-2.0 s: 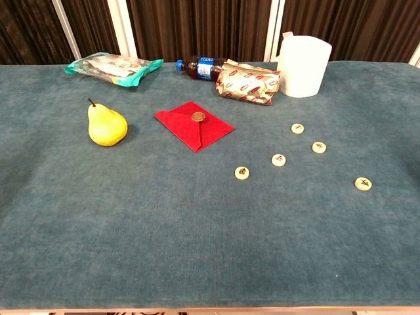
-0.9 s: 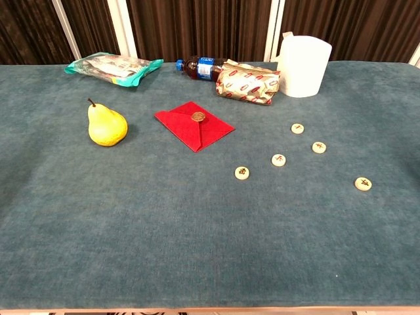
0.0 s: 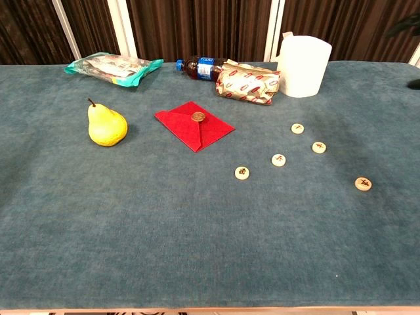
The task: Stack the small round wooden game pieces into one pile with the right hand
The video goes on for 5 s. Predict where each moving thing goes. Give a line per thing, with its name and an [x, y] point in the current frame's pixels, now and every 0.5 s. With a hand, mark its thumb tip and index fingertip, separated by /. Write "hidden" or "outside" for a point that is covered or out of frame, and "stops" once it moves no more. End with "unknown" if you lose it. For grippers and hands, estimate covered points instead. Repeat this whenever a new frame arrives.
round wooden piece with red character: [297, 129] [297, 129] [297, 129] [297, 129] [297, 129] [297, 129] [297, 129] [297, 129] [298, 129] [293, 127] [305, 113]
right robot hand: [408, 85]/[387, 34] [324, 105]/[316, 76] [308, 123]/[305, 104] [300, 129]/[299, 114] [298, 129]/[298, 117] [294, 133]/[295, 122] [292, 133]/[294, 122] [294, 133]/[296, 123] [298, 134]/[301, 124] [293, 131]/[297, 121] [306, 118]/[308, 108]

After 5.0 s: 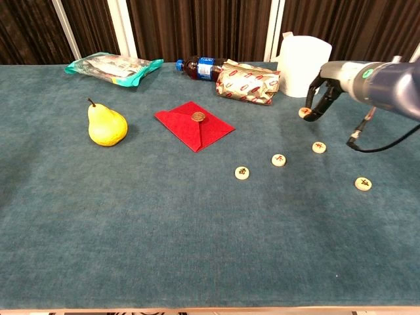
round wooden piece with red character: [305, 113] [321, 134] [318, 139] [321, 142] stops
right robot hand: [306, 118]/[308, 108] [322, 139]/[323, 128] [319, 144]/[320, 133] [323, 147]/[323, 136] [323, 146]/[323, 136] [324, 145]/[323, 135] [325, 147]/[324, 136] [324, 148]/[323, 137] [323, 148]/[320, 135] [321, 143]/[313, 127] [337, 157]/[323, 135]

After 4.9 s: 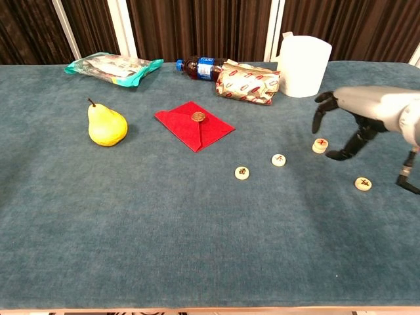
round wooden piece with black character: [363, 184] [363, 184] [363, 184] [363, 184] [363, 184] [363, 184] [364, 185] [363, 181] [337, 146] [312, 132] [313, 134]
right robot hand: [328, 154]/[314, 132] [373, 170]/[360, 146] [374, 182]/[362, 160] [364, 184]/[355, 165] [366, 188]/[359, 171] [366, 191]/[360, 175] [364, 193]/[361, 178] [363, 189]/[360, 174] [337, 154]/[334, 139] [311, 138]/[310, 125] [311, 139]/[311, 128]

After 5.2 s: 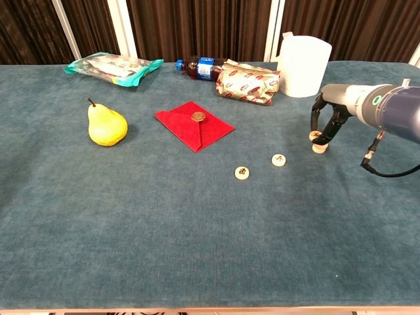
right robot hand: [314, 141]/[314, 130] [321, 143]/[320, 132] [322, 143]/[320, 133] [320, 143]/[317, 132] [303, 142]/[296, 126] [291, 164]/[282, 145] [287, 161]/[280, 143] [286, 164]/[279, 147] [282, 168]/[278, 153] stops

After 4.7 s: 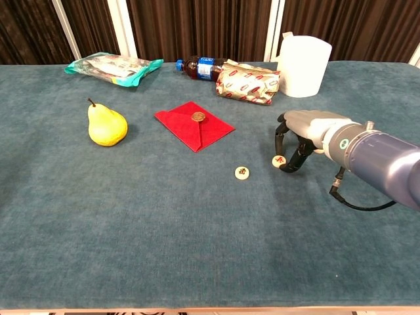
round wooden piece with red character: [279, 161] [279, 158] [299, 141] [316, 136] [323, 135] stops
right robot hand: [282, 167]/[280, 155] [282, 163]/[280, 151] [301, 146]/[300, 134] [319, 140]/[317, 129] [325, 139]/[324, 128] [324, 139]/[322, 127] [324, 136]/[321, 126] [322, 135]/[319, 125] [313, 138]/[310, 128] [312, 141]/[308, 131] [315, 142]/[312, 132]

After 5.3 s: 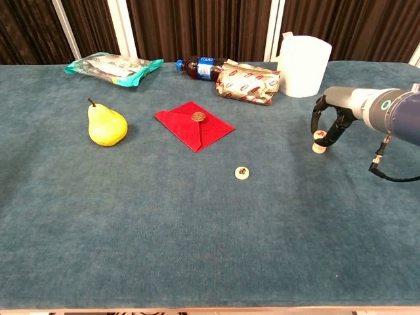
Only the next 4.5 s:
right robot hand: [317, 142]/[314, 133] [312, 141]/[308, 132] [295, 148]/[287, 132] [277, 167]/[266, 145] [257, 173]/[247, 151] [246, 180]/[239, 163] [243, 179]/[237, 163] [243, 180]/[239, 165] stops

